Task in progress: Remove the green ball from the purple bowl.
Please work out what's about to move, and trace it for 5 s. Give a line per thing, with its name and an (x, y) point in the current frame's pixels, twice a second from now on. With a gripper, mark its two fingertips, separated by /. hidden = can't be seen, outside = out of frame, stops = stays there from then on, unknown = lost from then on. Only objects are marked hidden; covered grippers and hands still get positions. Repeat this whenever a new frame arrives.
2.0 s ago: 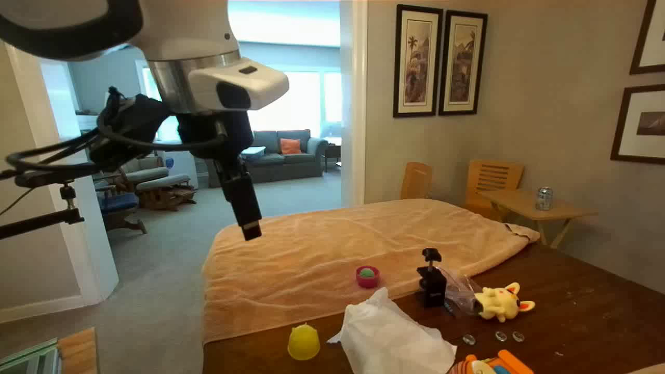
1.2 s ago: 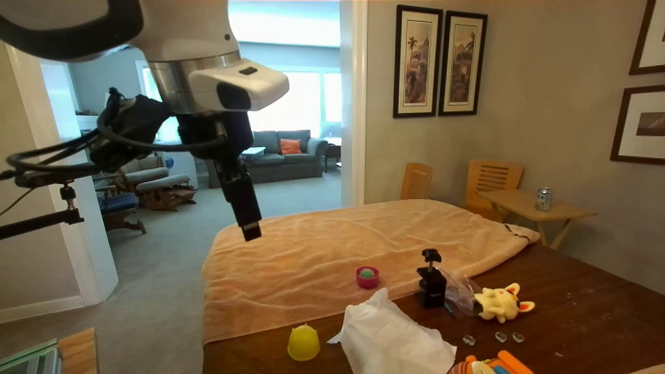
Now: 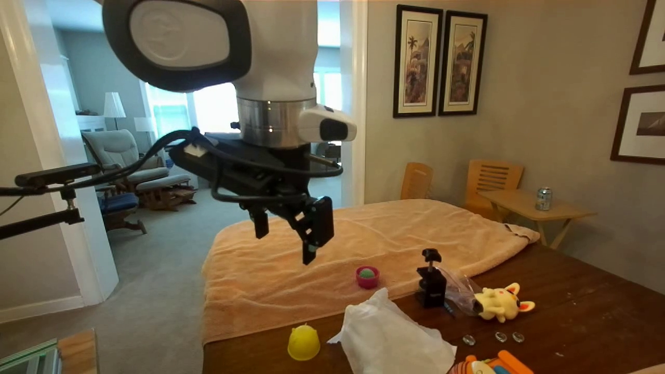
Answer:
gripper: (309, 261)/(265, 238) (315, 256)/(267, 239) (342, 239)/(293, 233) (361, 227)/(316, 222) (363, 228)/(322, 225) (366, 240)/(326, 236) (370, 248)/(330, 244) (374, 249)/(335, 245) (378, 250)/(339, 245) (378, 263)/(343, 256) (376, 266)/(344, 257)

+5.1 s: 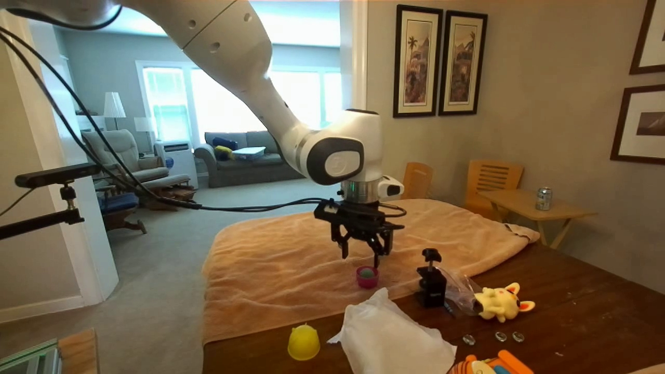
gripper: (376, 265)/(346, 257) (378, 265)/(351, 257) (375, 269)/(353, 263) (378, 272)/(355, 265) (380, 272)/(359, 265) (378, 271)/(359, 265) (377, 272)/(361, 267) (377, 274)/(360, 268) (370, 272)/(367, 271) stops

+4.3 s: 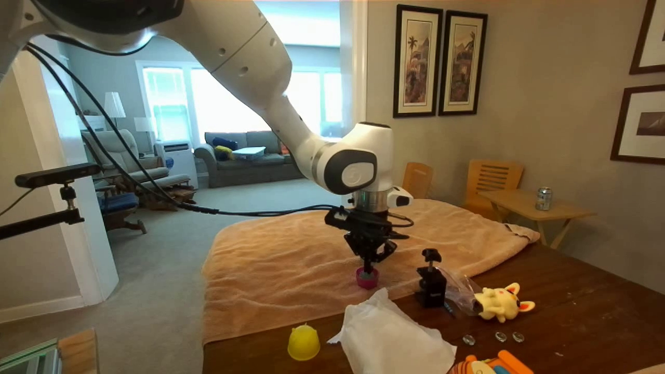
green spiky ball: (367, 274) (366, 268) (365, 262) (364, 256) (351, 258) (335, 312) (334, 349) (332, 363) (329, 373) stops
gripper: (369, 272)/(368, 271) (369, 272)/(368, 271) (367, 267)/(367, 267) (367, 248)/(366, 247) (354, 247)/(353, 246) (340, 300)/(340, 299) (340, 345)/(339, 344) (345, 340)/(345, 337) (350, 351)/(342, 322) (354, 355)/(340, 307) (364, 322)/(345, 284)

